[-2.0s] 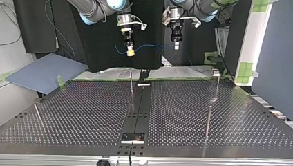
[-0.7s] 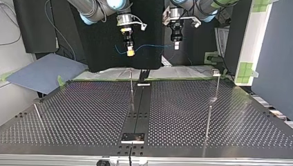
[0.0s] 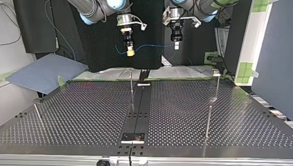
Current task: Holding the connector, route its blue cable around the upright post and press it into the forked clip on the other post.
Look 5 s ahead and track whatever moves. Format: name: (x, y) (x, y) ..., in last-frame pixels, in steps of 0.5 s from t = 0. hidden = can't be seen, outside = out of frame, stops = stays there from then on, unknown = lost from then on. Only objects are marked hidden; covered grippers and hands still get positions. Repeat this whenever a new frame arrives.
blue cable with connector: (160, 46) (160, 46) (160, 46) (160, 48) (160, 47) (160, 47) (163, 46) (164, 46) (165, 50) (166, 60) (168, 70)
robot's left gripper: (176, 48) (176, 48) (176, 48) (176, 48) (176, 48) (176, 47) (176, 47) (176, 47) (178, 49) (179, 60) (186, 69)
robot's right gripper: (131, 53) (131, 53) (131, 53) (131, 53) (131, 53) (131, 53) (139, 52) (140, 51) (141, 56) (140, 67) (138, 82)

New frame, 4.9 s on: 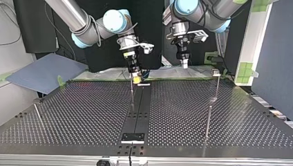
blue cable with connector: (168, 68) (174, 78) (182, 87) (187, 99) (193, 110) (194, 116) (192, 118) (190, 118) (187, 112) (185, 106) (182, 100)
robot's left gripper: (184, 66) (194, 80) (219, 91) (235, 106) (240, 121) (253, 136) (247, 132) (225, 126) (216, 119) stops
robot's right gripper: (138, 79) (139, 91) (141, 94) (142, 106) (146, 114) (150, 117) (146, 119) (145, 116) (146, 106) (145, 95) (139, 84)

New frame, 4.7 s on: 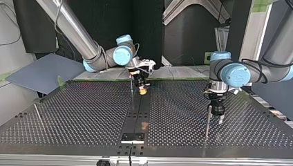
blue cable with connector: (184, 104) (181, 98) (177, 93) (173, 89) (171, 86) (170, 86) (170, 84) (170, 82) (170, 80) stops
robot's left gripper: (216, 119) (216, 118) (216, 118) (216, 118) (217, 118) (217, 118) (217, 118) (216, 117) (216, 116) (217, 113) (217, 103)
robot's right gripper: (143, 89) (139, 80) (140, 65) (132, 60) (122, 57) (122, 54) (120, 56) (114, 57) (111, 58) (109, 59) (104, 59)

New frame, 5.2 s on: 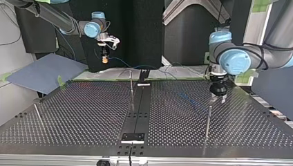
robot's left gripper: (219, 98) (227, 83) (237, 91) (250, 97) (241, 102) (231, 91) (230, 84) (233, 83) (239, 81) (237, 84) (225, 85)

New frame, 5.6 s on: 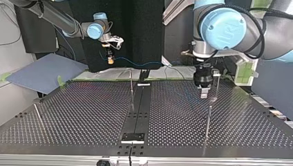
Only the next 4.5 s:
robot's left gripper: (203, 92) (186, 100) (176, 89) (184, 84) (190, 90) (195, 97) (195, 102) (190, 102) (183, 97) (178, 90)

